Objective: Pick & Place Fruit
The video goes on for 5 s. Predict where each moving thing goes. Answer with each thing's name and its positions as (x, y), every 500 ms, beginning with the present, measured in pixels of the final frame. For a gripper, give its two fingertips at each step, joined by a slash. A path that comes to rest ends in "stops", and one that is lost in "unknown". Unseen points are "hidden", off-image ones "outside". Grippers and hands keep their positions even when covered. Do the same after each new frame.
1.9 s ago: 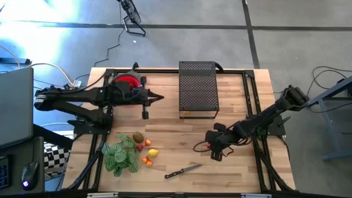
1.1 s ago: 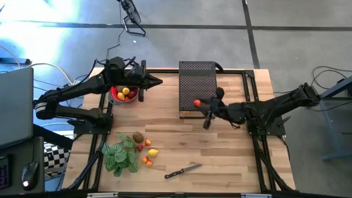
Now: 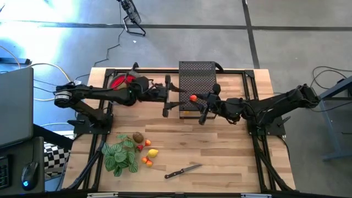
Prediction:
small red-orange fruit: (193, 98) (193, 98) (193, 98) (194, 98) (194, 98) (194, 99) (186, 91) (165, 86) (143, 86) hidden hidden
robot's left gripper: (187, 92)/(186, 102) (188, 91)/(187, 101) (194, 93)/(193, 103) (194, 97)/(193, 98) (193, 98)/(193, 98) (193, 98)/(193, 98) (188, 89)/(188, 89) (165, 80)/(165, 80) (140, 77)/(140, 77) (138, 80)/(138, 80) (134, 78)/(134, 78)
robot's right gripper: (190, 100)/(193, 95) (190, 100)/(192, 95) (190, 100)/(193, 95) (191, 100)/(193, 95) (190, 100)/(193, 95) (189, 104)/(194, 94) (196, 107)/(202, 94) (200, 109)/(205, 99) stops

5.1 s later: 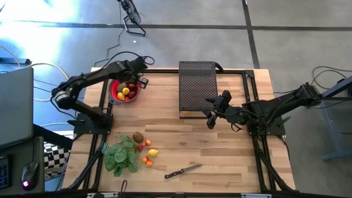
robot's left gripper: (134, 79)/(134, 79) (135, 82)/(135, 82) (132, 81)/(136, 83) (139, 78)/(142, 80) (146, 82)/(146, 82) (151, 95)/(151, 95) (152, 108)/(152, 108) (152, 125)/(152, 125) (150, 133)/(150, 133) (150, 141)/(150, 142) (152, 144)/(152, 144)
robot's right gripper: (200, 108)/(205, 100) (200, 108)/(205, 100) (200, 108)/(205, 100) (200, 108)/(205, 100) (200, 108)/(205, 100) (200, 108)/(205, 100) (200, 111)/(202, 106) (201, 110)/(201, 109) stops

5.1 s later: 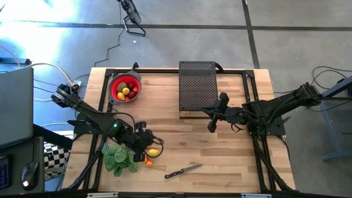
robot's left gripper: (151, 144)/(151, 144) (151, 139)/(152, 148) (151, 141)/(150, 153) (150, 141)/(150, 152) (151, 143)/(152, 154) (151, 146)/(152, 157) (151, 147)/(152, 157) (154, 148)/(155, 158) (154, 148)/(154, 158) stops

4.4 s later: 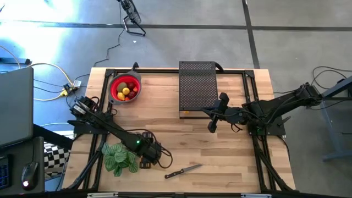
robot's left gripper: (152, 147)/(151, 157) (153, 147)/(151, 157) (155, 148)/(153, 158) (153, 147)/(151, 157) (152, 147)/(150, 157) (154, 147)/(152, 157) (154, 148)/(151, 157) (154, 148)/(152, 157) (154, 149)/(153, 157) (155, 149)/(153, 157) (156, 132)/(155, 141)

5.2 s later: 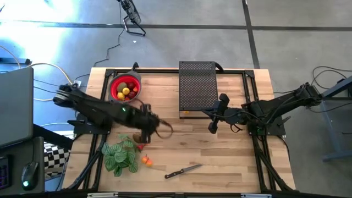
robot's left gripper: (155, 121)/(154, 129) (141, 82)/(146, 89) (127, 71)/(134, 75) (122, 80)/(129, 82) (125, 81)/(132, 83) (125, 80)/(134, 83) (131, 74)/(140, 78) (137, 86)/(142, 92) (140, 112)/(142, 118) (138, 128)/(139, 132) (140, 137)/(140, 138)

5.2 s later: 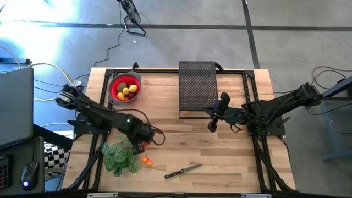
robot's left gripper: (139, 140)/(139, 140) (138, 143)/(138, 143) (137, 145)/(137, 145) (138, 143)/(138, 143) (140, 141)/(140, 141) (147, 137)/(147, 137) (141, 129)/(141, 129) (136, 124)/(140, 133) (131, 124)/(138, 136) (134, 133)/(139, 144) (136, 133)/(141, 144)

